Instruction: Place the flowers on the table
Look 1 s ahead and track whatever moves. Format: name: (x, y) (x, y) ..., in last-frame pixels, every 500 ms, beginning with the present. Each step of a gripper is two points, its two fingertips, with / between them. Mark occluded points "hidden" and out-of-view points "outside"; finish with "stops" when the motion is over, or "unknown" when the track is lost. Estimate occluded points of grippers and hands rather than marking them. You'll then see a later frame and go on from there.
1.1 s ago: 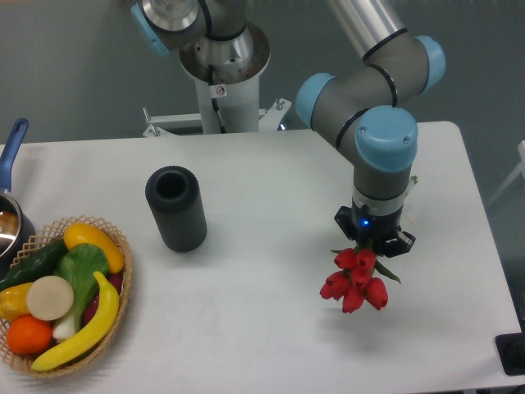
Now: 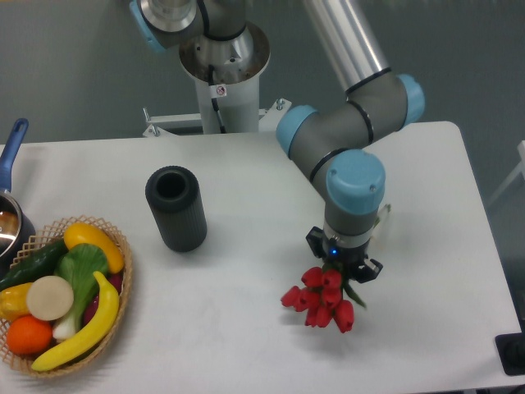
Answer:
bunch of red tulips: (335, 278) (327, 291) (325, 294)
robot gripper: (337, 268)/(349, 274) (316, 265)/(355, 288) (336, 260)/(385, 282)

